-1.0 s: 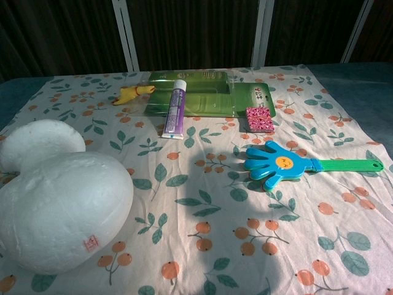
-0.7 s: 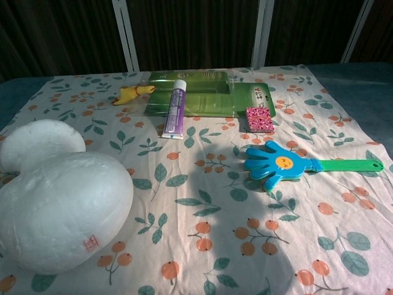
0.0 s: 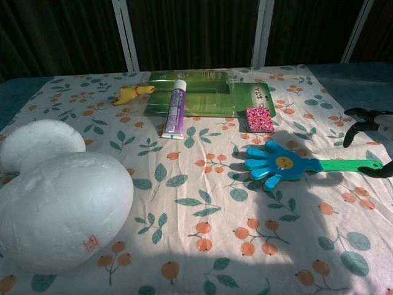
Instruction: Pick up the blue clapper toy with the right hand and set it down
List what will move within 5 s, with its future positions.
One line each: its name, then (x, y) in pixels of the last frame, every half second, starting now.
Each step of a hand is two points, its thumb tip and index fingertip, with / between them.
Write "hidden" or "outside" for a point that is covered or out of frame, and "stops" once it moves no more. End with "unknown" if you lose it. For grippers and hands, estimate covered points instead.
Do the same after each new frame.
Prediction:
blue hand-shaped clapper toy with green handle: (301, 165) (301, 165) (301, 165) (300, 164) (297, 160) (288, 144) (289, 105) (282, 98) (274, 128) (309, 51) (282, 112)
right robot hand: (359, 169)/(345, 146) (338, 168)/(327, 152) (329, 174)/(319, 159) (326, 172)/(320, 157) (323, 167)/(317, 152) (316, 149)/(312, 136) (311, 125)/(311, 111) (306, 120)/(307, 103) (302, 139)/(298, 124) (330, 88)/(332, 73) (308, 128)/(306, 114)

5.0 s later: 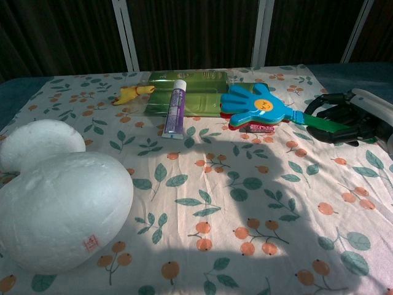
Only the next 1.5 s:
blue hand-shaped clapper toy with green handle: (282, 112) (282, 136) (286, 153) (290, 166)
right robot hand: (308, 128)/(306, 114) (311, 143)/(306, 132) (313, 158)/(302, 135) (361, 168)/(337, 106)

